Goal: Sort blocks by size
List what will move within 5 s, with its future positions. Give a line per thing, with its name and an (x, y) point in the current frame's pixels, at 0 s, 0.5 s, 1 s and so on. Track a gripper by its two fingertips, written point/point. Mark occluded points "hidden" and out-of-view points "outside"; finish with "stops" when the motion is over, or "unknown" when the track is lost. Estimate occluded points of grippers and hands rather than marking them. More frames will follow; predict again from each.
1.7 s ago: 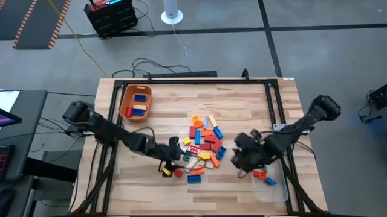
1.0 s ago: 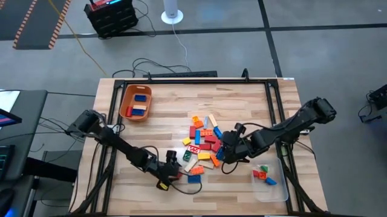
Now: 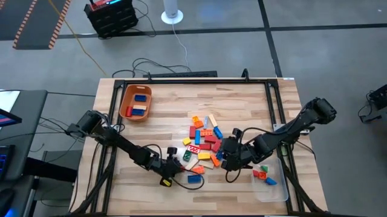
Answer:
small red block: (181, 170) (187, 160) (194, 152) (198, 147) (198, 147) (200, 148) (200, 149) (203, 149) (235, 168) (251, 175) (257, 175)
robot's left gripper: (183, 167)/(182, 171) (188, 159)/(188, 162) (197, 150)/(197, 153) (201, 147)/(200, 150) (201, 148)/(200, 150) (202, 150)/(200, 153) (202, 150)/(201, 153) (200, 143)/(196, 152) (191, 131)/(189, 142) (191, 134)/(191, 144) (189, 136)/(188, 147)
robot's right gripper: (217, 150)/(220, 143) (211, 156)/(213, 148) (202, 157)/(201, 149) (203, 153)/(201, 144) (200, 152)/(197, 142) (197, 151)/(194, 142) (197, 149)/(195, 143) (200, 149)/(199, 142) (228, 172)/(228, 163) (260, 175)/(266, 169) (259, 176)/(266, 169)

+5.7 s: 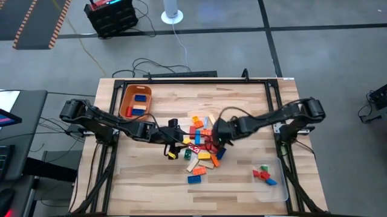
long blue block: hidden hidden hidden hidden (192, 137) (188, 139) (186, 138) (183, 136) hidden hidden (140, 108)
robot's left gripper: (188, 135)/(188, 146) (186, 137)/(186, 148) (185, 137)/(185, 148) (187, 141)/(187, 152) (189, 139)/(189, 150) (193, 138)/(192, 148) (193, 139)/(193, 142) (171, 119)/(173, 121) (137, 103)/(139, 105) (140, 104)/(145, 110) (174, 135)/(175, 143)
robot's right gripper: (218, 136)/(224, 129) (214, 132)/(220, 125) (215, 135)/(219, 129) (207, 131)/(209, 127) (190, 141)/(191, 136) (185, 143)/(186, 138) (186, 147)/(187, 139) (207, 136)/(209, 127) (204, 140)/(207, 131) stops

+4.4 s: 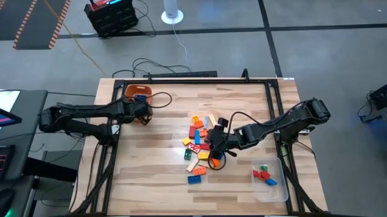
small yellow block: (186, 141) (186, 141) (186, 141) (186, 141) (187, 140) (187, 139) (191, 139) (191, 143) (193, 149) hidden hidden
robot's left gripper: (137, 103)/(142, 108) (172, 128)/(174, 136) (181, 138)/(183, 146) (185, 138)/(186, 146) (187, 137)/(188, 143) (187, 137)/(187, 142) (192, 137)/(191, 142) (192, 143)/(191, 148) (193, 146)/(192, 151) (194, 142)/(194, 148) (189, 135)/(189, 143)
robot's right gripper: (204, 140)/(207, 131) (204, 140)/(207, 131) (204, 141)/(207, 132) (204, 143)/(206, 134) (204, 143)/(206, 134) (203, 146)/(205, 136) (201, 153)/(199, 145) (197, 152)/(193, 144) (193, 150)/(189, 143) (193, 150)/(191, 146) (223, 167)/(223, 162)

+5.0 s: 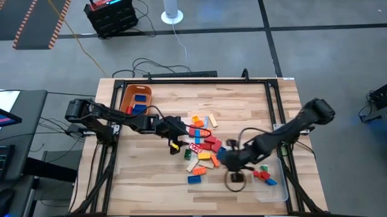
robot's left gripper: (189, 135)/(189, 143) (190, 136)/(189, 144) (190, 140)/(188, 149) (189, 142)/(188, 151) (186, 142)/(185, 151) (184, 143)/(183, 151) (183, 143)/(182, 151) (183, 142)/(182, 150) (183, 142)/(182, 150) (183, 142)/(182, 150) (190, 141)/(188, 150)
robot's right gripper: (223, 167)/(223, 162) (256, 171)/(259, 167) (257, 175)/(264, 168) (223, 165)/(228, 158) (212, 164)/(217, 157) (211, 163)/(216, 156) (211, 160)/(216, 152) (212, 160)/(217, 152) (212, 159)/(215, 154) (220, 156)/(223, 151) (226, 156)/(228, 151)

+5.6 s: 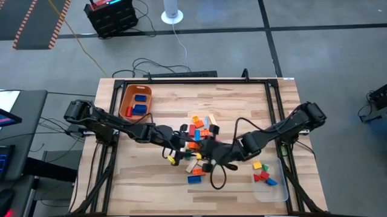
long orange block: (194, 145) (189, 142) (188, 140) hidden hidden hidden hidden (138, 116) stops
robot's left gripper: (199, 145)/(197, 155) (202, 142)/(201, 152) (199, 141)/(199, 145) (154, 109)/(156, 112) (135, 104)/(138, 107) (147, 106)/(151, 111) (182, 141)/(182, 147) (186, 149)/(186, 155) (189, 150)/(189, 156) (178, 138)/(178, 144) (187, 153)/(186, 162)
robot's right gripper: (192, 147)/(194, 141) (188, 145)/(190, 139) (192, 145)/(194, 135) (207, 138)/(211, 127) (201, 146)/(203, 136) (203, 151)/(205, 140) (206, 157)/(207, 146) stops

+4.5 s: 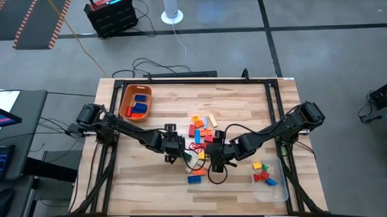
dark green block: (187, 157) hidden hidden hidden hidden (195, 153) (197, 154) (199, 156) (201, 157) hidden hidden
robot's left gripper: (178, 138)/(178, 144) (187, 153)/(186, 162) (186, 150)/(185, 160) (186, 151)/(185, 157) (187, 152)/(187, 156) (190, 149)/(189, 154) (198, 154)/(196, 158) (203, 153)/(201, 157) (199, 143)/(196, 152) (190, 135)/(189, 145) (189, 137)/(188, 147)
robot's right gripper: (207, 156)/(208, 146) (205, 157)/(207, 146) (206, 157)/(207, 146) (211, 157)/(213, 146) (211, 163)/(211, 152) (209, 165)/(207, 154) (203, 160)/(201, 151) (200, 158)/(199, 150) (210, 158)/(209, 153) (253, 166)/(255, 160) (258, 172)/(261, 167)

